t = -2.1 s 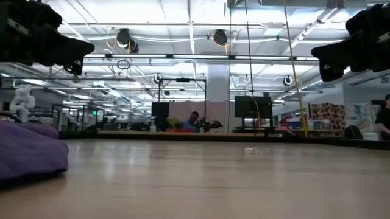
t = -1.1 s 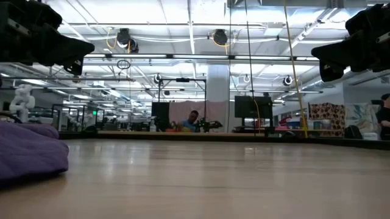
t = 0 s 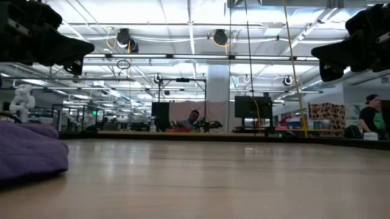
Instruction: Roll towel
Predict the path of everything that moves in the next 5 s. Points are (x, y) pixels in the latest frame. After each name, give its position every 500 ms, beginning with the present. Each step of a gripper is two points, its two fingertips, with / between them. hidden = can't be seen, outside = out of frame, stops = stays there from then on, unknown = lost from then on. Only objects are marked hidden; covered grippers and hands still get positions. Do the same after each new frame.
robot's left gripper: (92, 49)/(91, 49) (92, 50)/(91, 49) (92, 50)/(91, 49) (92, 49)/(91, 49) (92, 49)/(91, 49) (93, 50)/(92, 49) (93, 50)/(92, 49) (93, 48)/(92, 47) (92, 21)/(91, 20) (90, 44)/(89, 43) (61, 95)/(59, 92)
robot's right gripper: (312, 52)/(312, 52) (312, 52)/(312, 52) (312, 52)/(312, 52) (312, 51)/(312, 51) (313, 45)/(313, 45) (309, 21)/(309, 21) outside (277, 4)/(277, 4) (259, 41)/(259, 41) (234, 79)/(234, 79) (220, 107)/(220, 107)

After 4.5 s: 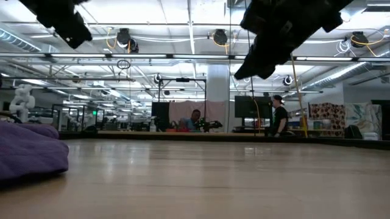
purple towel: (26, 151) (26, 151) (26, 151) (30, 152) (33, 152) (85, 135) (129, 131) (133, 130) (166, 111) (199, 93) (225, 79)
robot's left gripper: (90, 44)/(89, 43) (61, 95)/(59, 92) (40, 133)/(36, 134) (39, 146)/(40, 148) (82, 128)/(82, 128) (155, 46)/(155, 46) (162, 34)/(162, 34) (162, 21)/(162, 21) outside outside outside
robot's right gripper: (234, 79)/(234, 79) (220, 107)/(220, 107) (213, 107)/(213, 107) (207, 98)/(207, 98) (205, 95)/(205, 95) (187, 56)/(187, 58) (189, 89)/(194, 97) (206, 149)/(207, 149) (237, 36)/(237, 36) outside (270, 3)/(270, 3)

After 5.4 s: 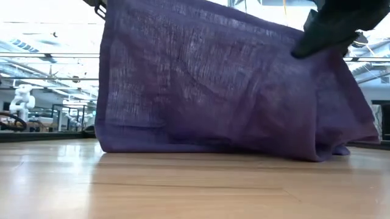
purple towel: (222, 85) (203, 99) (197, 101) (198, 100) (201, 97) (201, 95) (201, 94) (201, 94) (224, 75) (201, 60) (215, 72)
robot's left gripper: outside outside (113, 1)/(113, 1) (116, 0)/(116, 0) outside outside outside outside outside outside outside
robot's right gripper: (302, 56)/(302, 56) outside/(389, 75) outside (389, 89)/(368, 95) (362, 131)/(345, 130) outside/(389, 145) outside/(382, 149) outside (307, 34)/(307, 34) outside outside

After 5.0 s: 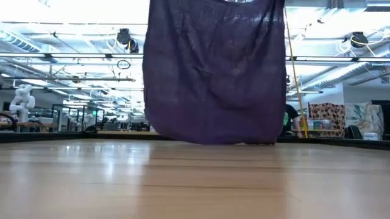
purple towel: (215, 72) (207, 75) (201, 82) (199, 105) (198, 128) (198, 129) (193, 122) (186, 110) (185, 106) (188, 112) (205, 119)
robot's left gripper: outside outside outside (48, 22)/(47, 22) (59, 54)/(59, 54) (79, 91)/(79, 90) (68, 75)/(68, 75) (41, 25)/(40, 24) (65, 42)/(65, 42) (75, 65)/(75, 65) (87, 91)/(86, 91)
robot's right gripper: outside outside outside outside (332, 59)/(332, 59) (317, 91)/(317, 91) (315, 85)/(315, 85) (323, 60)/(323, 60) (302, 41)/(302, 41) (297, 61)/(297, 61) (291, 64)/(291, 64)

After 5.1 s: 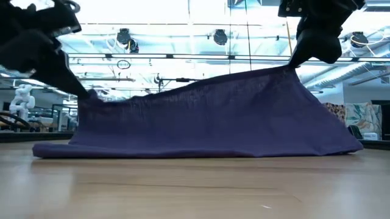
purple towel: (208, 120) (216, 122) (233, 124) (233, 124) (233, 130) (227, 142) (223, 148) (223, 148) (215, 148) (201, 149) (188, 150)
robot's left gripper: (87, 98)/(87, 98) (95, 107)/(95, 109) (94, 100)/(97, 105) (97, 99)/(100, 103) (103, 99)/(104, 101) (102, 100)/(103, 102) (105, 99)/(105, 101) (145, 104)/(143, 105) (121, 160)/(121, 163) (109, 105)/(107, 105) (87, 144)/(86, 146)
robot's right gripper: (291, 65)/(291, 65) (289, 65)/(289, 65) (290, 67)/(290, 67) (290, 67)/(290, 67) (288, 76)/(288, 76) (292, 99)/(293, 97) (299, 78)/(303, 71) (273, 86)/(278, 86) (276, 120)/(276, 121) (256, 121)/(256, 121) (259, 149)/(259, 149)

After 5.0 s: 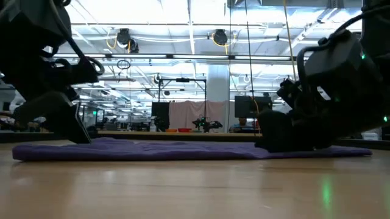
purple towel: (188, 150) (184, 151) (181, 151) (179, 151) (177, 151) (174, 150) (172, 150) (171, 150) (186, 151) (199, 154) (199, 154)
robot's left gripper: (87, 144)/(86, 146) (73, 133)/(71, 134) (88, 131)/(87, 132) (86, 130)/(85, 132) (105, 127)/(103, 126) (63, 164)/(56, 166) (74, 110)/(70, 110) (65, 139)/(62, 141) (90, 139)/(90, 142) (112, 117)/(112, 118) (67, 131)/(65, 130)
robot's right gripper: (259, 149)/(259, 149) (259, 150)/(259, 150) (248, 109)/(248, 109) (259, 142)/(259, 142) (255, 130)/(255, 130) (269, 149)/(269, 149) (242, 114)/(242, 114) (256, 145)/(256, 145) (251, 164)/(251, 164) (217, 105)/(217, 105) (249, 114)/(249, 114)

